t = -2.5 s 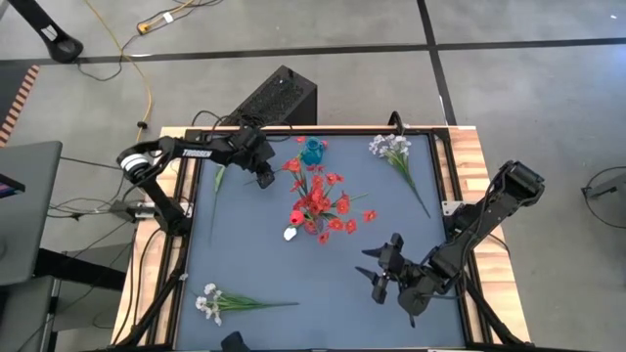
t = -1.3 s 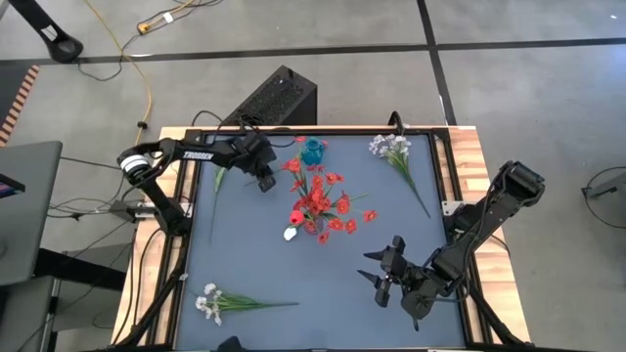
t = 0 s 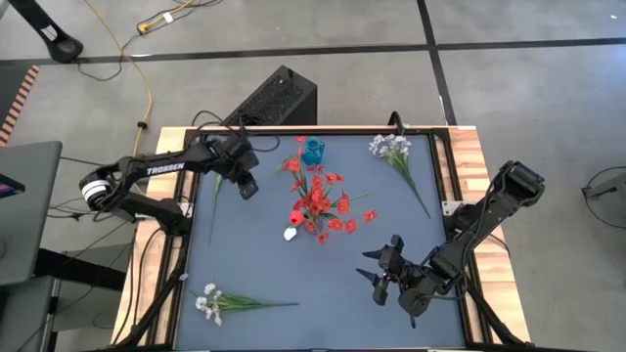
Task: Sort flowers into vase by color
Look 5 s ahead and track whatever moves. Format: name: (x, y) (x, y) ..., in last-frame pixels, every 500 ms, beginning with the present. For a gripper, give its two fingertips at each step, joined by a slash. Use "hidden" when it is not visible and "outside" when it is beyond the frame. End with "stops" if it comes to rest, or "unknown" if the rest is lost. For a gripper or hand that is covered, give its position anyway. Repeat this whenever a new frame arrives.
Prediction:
robot's left gripper: (254, 182)/(254, 182) (252, 187)/(254, 190) (253, 184)/(257, 192) (250, 188)/(254, 195) (247, 194)/(249, 196) (259, 182)/(259, 182) (255, 171)/(255, 171) (261, 184)/(263, 186) (267, 187)/(273, 192) (266, 191)/(269, 194) (267, 186)/(267, 186)

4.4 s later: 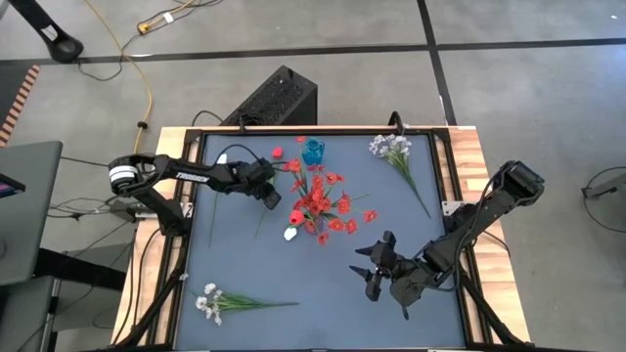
red tulip: (271, 185) (273, 183) (272, 165) (262, 181) (275, 245) (314, 281) (325, 284) (333, 285) (330, 290) (354, 267) (384, 238)
robot's left gripper: (266, 190)/(270, 194) (266, 190)/(266, 190) (264, 168)/(264, 168) (254, 190)/(254, 190) (269, 267)/(269, 267) (302, 289)/(302, 289) (316, 298)/(316, 298) (318, 292)/(318, 292) (318, 295)/(317, 296) (300, 282)/(295, 292) (292, 257)/(289, 267)
robot's right gripper: (350, 266)/(355, 251) (353, 274)/(358, 258) (354, 275)/(359, 259) (348, 281)/(352, 265) (346, 301)/(346, 282) (325, 308)/(325, 287) (312, 309)/(311, 288) (308, 298)/(308, 284) (310, 295)/(310, 294) (351, 296)/(351, 295) (372, 247)/(372, 247)

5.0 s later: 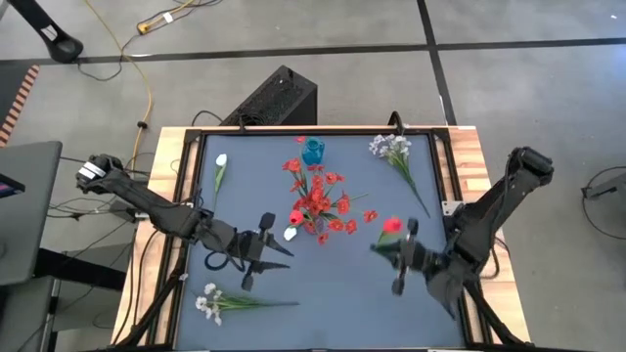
red tulip: (384, 238) (394, 181) (376, 165) (362, 160) (355, 164) (355, 166) (352, 172) (351, 178) (345, 180) (339, 181) (333, 182)
robot's left gripper: (292, 257)/(289, 267) (294, 244)/(291, 253) (293, 226)/(292, 234) (293, 220)/(293, 228) (300, 224)/(300, 232) (301, 222)/(302, 229) stops
robot's right gripper: (372, 247)/(372, 247) (379, 201)/(380, 200) (353, 187)/(353, 186) (341, 185)/(341, 185) (336, 190)/(336, 190) (335, 189)/(335, 189) (331, 193)/(331, 192) (331, 196)/(331, 195) (330, 194)/(331, 194) (326, 198)/(326, 197) (324, 200)/(324, 199)

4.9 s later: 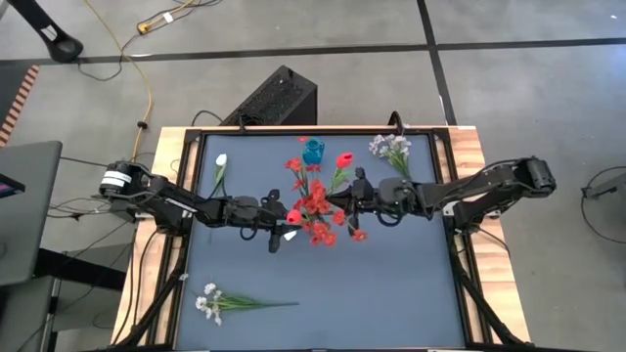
red tulip: (335, 181) (329, 185) (328, 187) (327, 189) (328, 193) (335, 197) stops
robot's right gripper: (325, 198)/(326, 198) (322, 204)/(322, 203) (323, 205)/(324, 204) (322, 209)/(322, 208) (321, 213)/(322, 209) (333, 214)/(335, 205) (357, 226)/(359, 216) (384, 242)/(385, 232) (381, 220)/(385, 211) (397, 182)/(408, 175) (403, 180)/(414, 174)

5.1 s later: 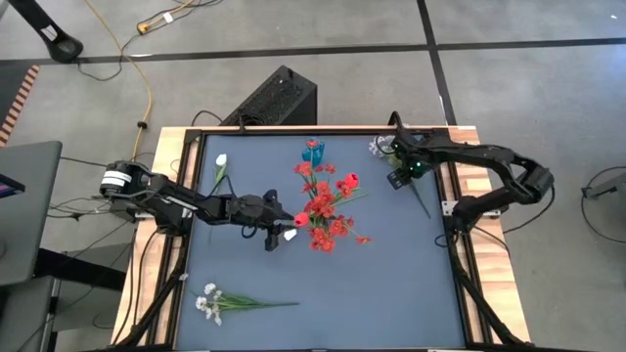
pale white blossom bunch: (398, 163) (394, 154) (389, 144) (377, 134) (354, 123) (345, 111) (335, 99) (329, 95) (325, 100) (327, 109) (331, 118)
robot's left gripper: (295, 220)/(296, 227) (294, 223)/(294, 230) (299, 217)/(299, 224) (293, 187)/(294, 195) (290, 176)/(291, 184) (281, 182)/(282, 189) (280, 186)/(280, 193) stops
robot's right gripper: (401, 180)/(412, 174) (400, 182)/(406, 178) (406, 169)/(407, 168) (374, 150)/(374, 150) (348, 139)/(348, 138) (330, 118)/(331, 117) (320, 112)/(321, 111) (320, 110)/(321, 109) (318, 115)/(319, 114) (315, 127)/(319, 121) (327, 142)/(333, 133)

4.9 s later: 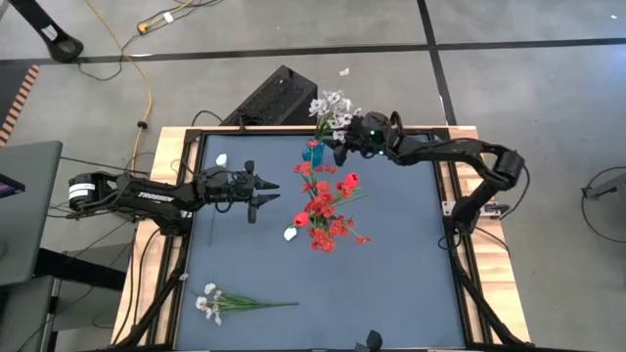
white tulip: (217, 189) (217, 189) (217, 189) (217, 189) (217, 189) (217, 189) (230, 180) (261, 158) (274, 146) (278, 127) (283, 109)
robot's left gripper: (279, 188)/(280, 195) (279, 190)/(279, 197) (271, 202)/(272, 207) (230, 189)/(235, 193) (211, 196)/(217, 199) (214, 196)/(220, 198) (222, 195)/(222, 195) (257, 175)/(257, 175) (277, 160)/(277, 160) (281, 137)/(281, 137) (291, 118)/(291, 118)
robot's right gripper: (323, 140)/(329, 132) (353, 162)/(359, 153) (371, 198)/(374, 187) (369, 225)/(369, 211) (368, 241)/(366, 226) (366, 241)/(364, 226) (366, 240)/(363, 225) (365, 240)/(363, 225) (360, 234)/(360, 219) (361, 238)/(363, 223) (358, 234)/(360, 220)

